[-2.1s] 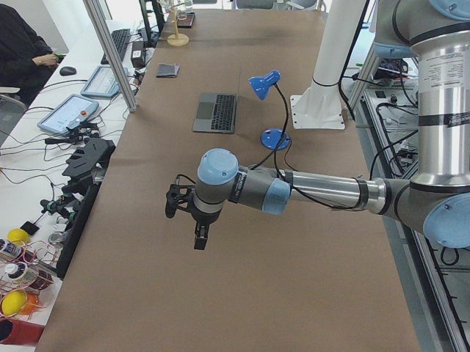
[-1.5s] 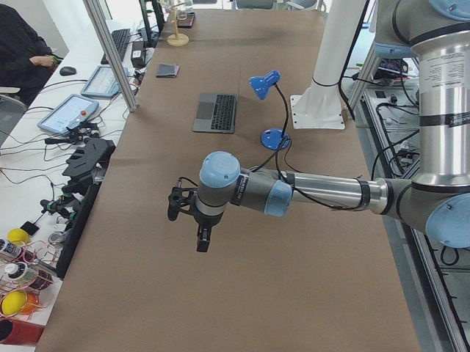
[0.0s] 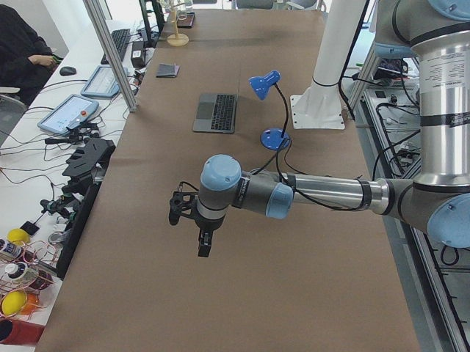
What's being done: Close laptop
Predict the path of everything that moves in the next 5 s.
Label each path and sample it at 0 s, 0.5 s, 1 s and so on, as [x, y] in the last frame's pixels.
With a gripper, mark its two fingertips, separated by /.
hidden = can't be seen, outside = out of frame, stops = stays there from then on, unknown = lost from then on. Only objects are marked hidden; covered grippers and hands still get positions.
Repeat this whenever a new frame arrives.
robot's left gripper: [202, 252]/[205, 225] [204, 255]/[206, 229] [207, 252]/[209, 224] [200, 241]/[202, 215] [188, 215]/[192, 192] [191, 168]/[192, 152] [205, 139]/[205, 139] [221, 121]/[221, 121] [236, 121]/[236, 121] [249, 121]/[249, 121] [254, 119]/[254, 119]
robot's right gripper: [233, 4]/outside [233, 4]/outside [233, 4]/outside [231, 6]/[231, 1] [225, 13]/[224, 9] [219, 29]/[220, 26] [228, 40]/[228, 40] [247, 53]/[247, 53] [258, 60]/[258, 60] [263, 64]/[263, 64] [266, 68]/[266, 68]

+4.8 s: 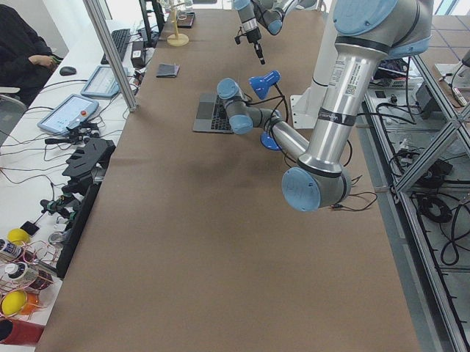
robot's left gripper: [252, 120]/[252, 120] [254, 119]/[254, 119] [255, 115]/[255, 115] [255, 113]/[255, 113] [254, 109]/[254, 109] [249, 108]/[249, 108] [239, 106]/[239, 106] [231, 106]/[231, 106] [223, 106]/[223, 106] [216, 110]/[216, 110] [209, 114]/[209, 114]
robot's right gripper: [265, 66]/[265, 66] [266, 71]/[266, 71] [262, 74]/[262, 74] [255, 76]/[255, 76] [248, 78]/[248, 78] [243, 75]/[243, 75] [241, 75]/[241, 75] [237, 76]/[237, 76] [228, 77]/[228, 77] [221, 79]/[221, 79] [217, 81]/[217, 81]

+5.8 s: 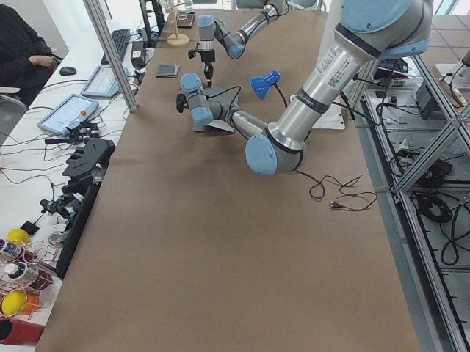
robot's left gripper: [205, 119]/[205, 119] [204, 122]/[204, 122] [203, 124]/[203, 124] [201, 119]/[201, 119] [196, 112]/[196, 111] [165, 135]/[166, 121] [149, 163]/[154, 144] [174, 223]/[176, 199] [205, 252]/[203, 226] stops
robot's right gripper: [210, 89]/[210, 89] [208, 92]/[208, 92] [209, 93]/[209, 93] [205, 88]/[205, 88] [200, 71]/[200, 71] [191, 47]/[194, 46] [197, 29]/[197, 24] [214, 12]/[213, 5] [231, 12]/[231, 6] stops

